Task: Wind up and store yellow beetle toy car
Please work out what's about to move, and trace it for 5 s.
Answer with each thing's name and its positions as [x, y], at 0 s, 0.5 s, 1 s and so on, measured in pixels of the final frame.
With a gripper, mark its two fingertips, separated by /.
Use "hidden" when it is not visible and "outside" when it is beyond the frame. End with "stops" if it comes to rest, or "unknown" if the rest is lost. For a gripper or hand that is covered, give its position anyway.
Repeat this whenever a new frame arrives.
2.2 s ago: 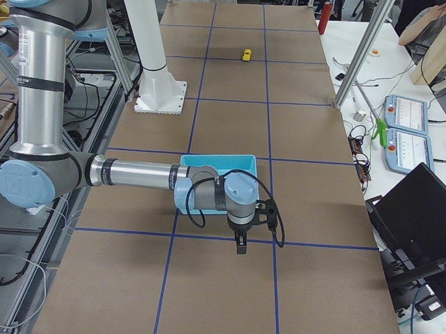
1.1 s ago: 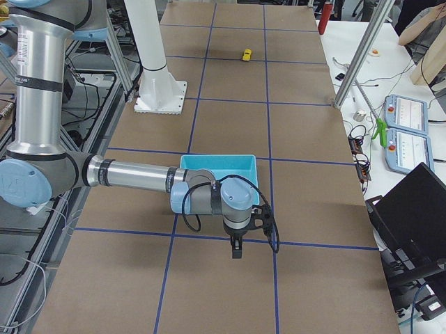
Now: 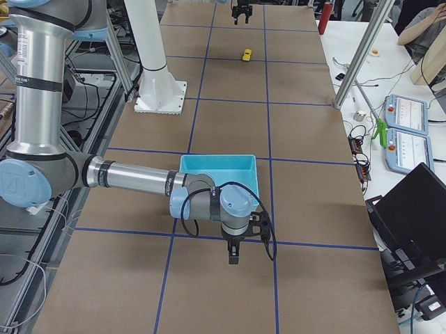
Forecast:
robot's left gripper: [246, 26]/[236, 26] [237, 41]/[225, 40] [239, 44]/[226, 43] [250, 44]/[237, 43] [255, 48]/[242, 47] [256, 51]/[243, 49] [254, 54]/[241, 52] [253, 56]/[240, 54] [251, 56]/[240, 54] stops

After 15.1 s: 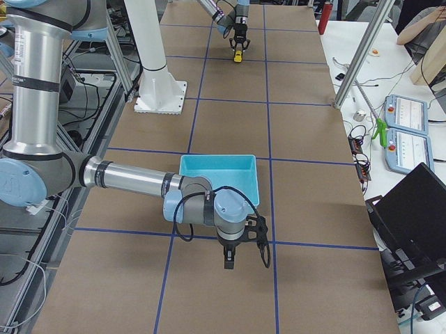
yellow beetle toy car: [238, 56] [237, 55] [237, 54] [237, 53] [237, 52] [236, 53] [236, 56] [234, 72] [232, 98] [229, 123] [229, 129]
robot's left gripper: [240, 58]/[234, 57] [240, 57]/[233, 56] [239, 56]/[233, 55] [239, 54]/[233, 53] [239, 53]/[233, 53] [238, 53]/[232, 52] [240, 51]/[230, 50] [241, 49]/[229, 48] [245, 46]/[233, 45] [253, 37]/[241, 37] [256, 19]/[247, 23]

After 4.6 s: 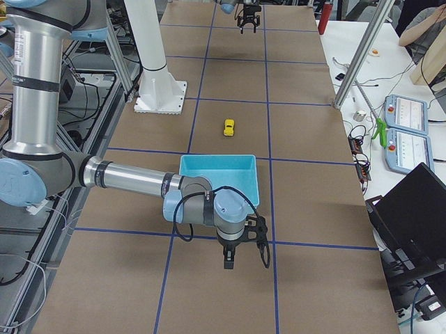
robot's left gripper: [254, 35]/[242, 35] [256, 17]/[248, 21] outside/[251, 6] outside/[252, 3] stops
robot's right gripper: [230, 236]/[229, 262] [230, 236]/[229, 262] [230, 236]/[229, 262] [239, 224]/[241, 249] [252, 194]/[260, 216] [263, 165]/[275, 182] [265, 143]/[279, 157] [261, 131]/[277, 142] [249, 122]/[265, 130] [235, 116]/[251, 123] [223, 117]/[240, 121]

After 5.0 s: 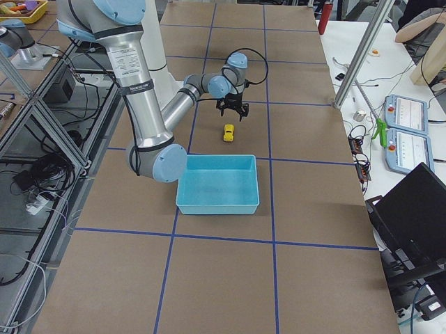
yellow beetle toy car: [229, 133] [229, 133] [229, 133] [230, 133] [232, 133] [236, 131] [234, 138] [232, 146] [229, 154] [223, 163] [220, 169]
robot's right gripper: [223, 116]/[240, 121] [223, 127]/[240, 128] [221, 132]/[238, 132] [223, 134]/[240, 134] [227, 136]/[237, 136] [230, 134]/[239, 135] [234, 130]/[244, 130] [228, 142]/[238, 142] [224, 158]/[235, 159] [217, 170]/[229, 172] [214, 171]/[225, 173]

